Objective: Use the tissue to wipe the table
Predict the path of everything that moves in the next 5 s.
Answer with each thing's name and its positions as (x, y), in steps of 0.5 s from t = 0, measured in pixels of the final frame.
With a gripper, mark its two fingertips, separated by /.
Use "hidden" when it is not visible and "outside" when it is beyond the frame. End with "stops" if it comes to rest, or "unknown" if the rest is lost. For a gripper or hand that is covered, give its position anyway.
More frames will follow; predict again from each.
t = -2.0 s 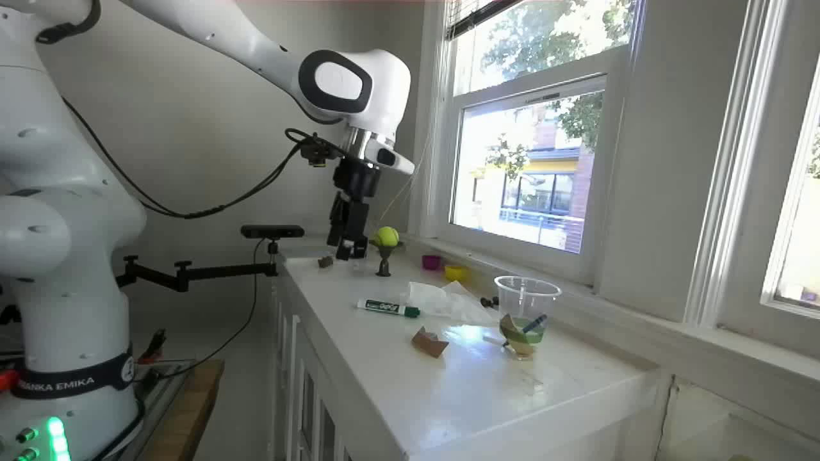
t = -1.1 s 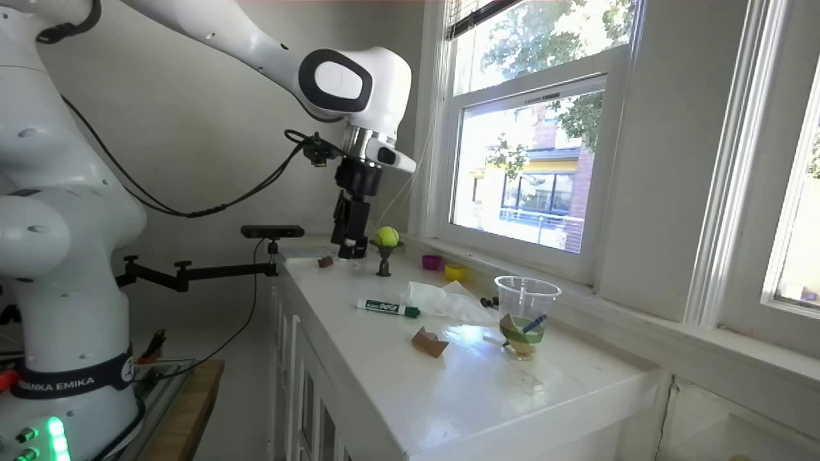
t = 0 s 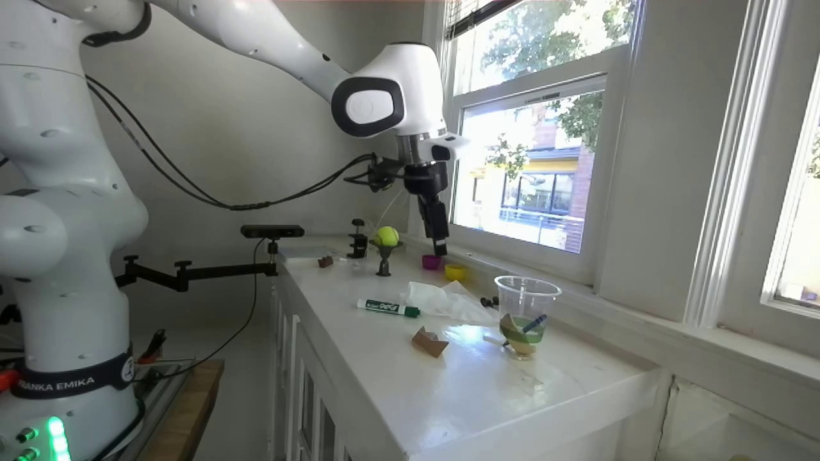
white tissue: (447, 302) (447, 302) (447, 302) (447, 302) (447, 302) (447, 302) (447, 303) (446, 304) (437, 295) (423, 289) (407, 289)
gripper: (440, 256)/(432, 238) (449, 280)/(439, 261) (444, 300)/(435, 280) (440, 316)/(433, 298) (444, 312)/(439, 300) (444, 312)/(439, 300) (444, 313)/(437, 296) (442, 312)/(440, 305) (437, 301)/(437, 301) (402, 275)/(402, 275) (381, 275)/(381, 275)

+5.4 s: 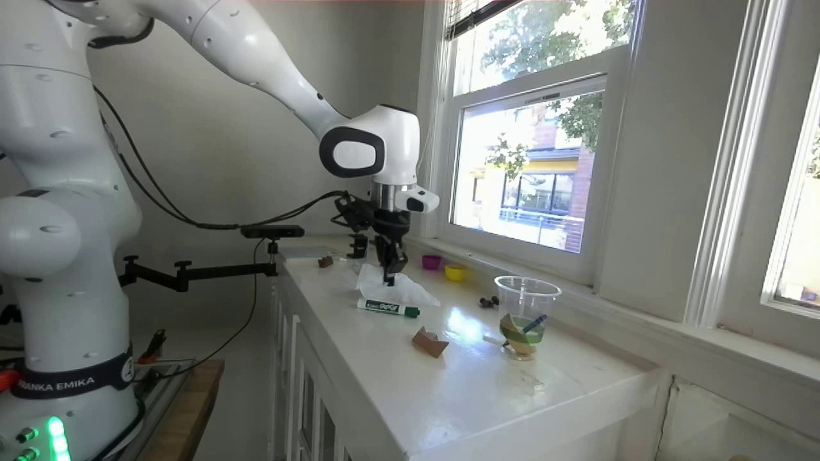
white tissue: (395, 288) (429, 307) (451, 314) (436, 302) (417, 286) (403, 275) (411, 282) (421, 289) (436, 302) (450, 313) (430, 299)
green Expo marker: (388, 307) (386, 311) (382, 316) (380, 319) (377, 323) stops
gripper: (388, 285)/(388, 285) (419, 305)/(419, 305) (443, 310)/(443, 310) (419, 277)/(419, 277) (393, 266)/(393, 266) (403, 269)/(403, 269) (411, 277)/(411, 276) (415, 292)/(415, 292) (437, 305)/(437, 305) (448, 314)/(448, 314) (429, 300)/(428, 300)

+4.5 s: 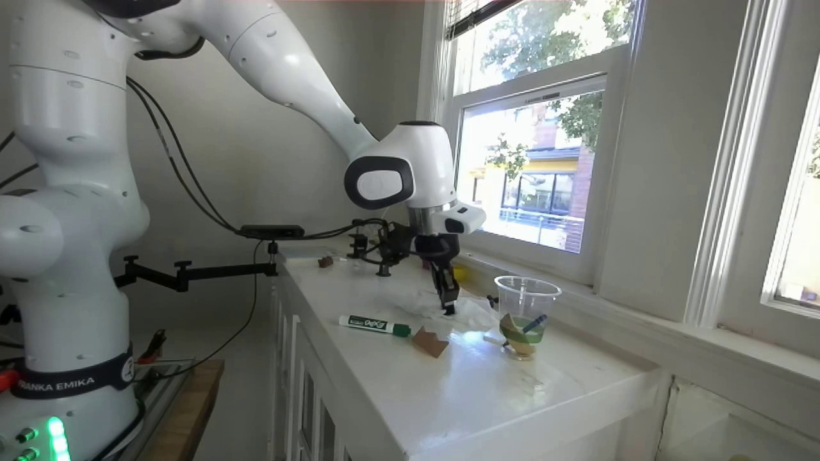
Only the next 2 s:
white tissue: (451, 314) (432, 300) (417, 290) (431, 299) (437, 302)
gripper: (448, 314)/(448, 314) (431, 301)/(431, 301) (412, 292)/(412, 292) (431, 304)/(431, 304) (433, 305)/(431, 302)

